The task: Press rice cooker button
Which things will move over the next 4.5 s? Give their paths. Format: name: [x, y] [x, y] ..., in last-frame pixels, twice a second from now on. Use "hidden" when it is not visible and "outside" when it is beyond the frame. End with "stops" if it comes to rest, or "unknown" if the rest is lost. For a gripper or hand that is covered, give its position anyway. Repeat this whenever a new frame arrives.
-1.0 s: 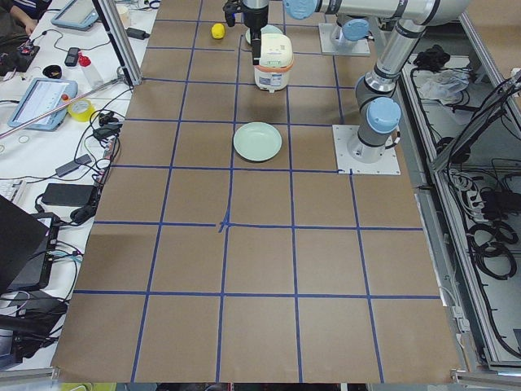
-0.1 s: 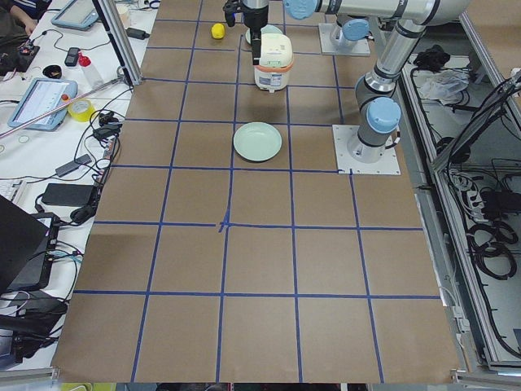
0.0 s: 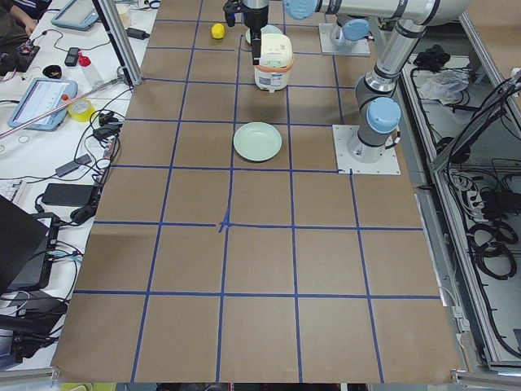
white rice cooker lid: [274, 49] [274, 49] [274, 49] [274, 49] [274, 49] [274, 49] [274, 49] [275, 41] stops

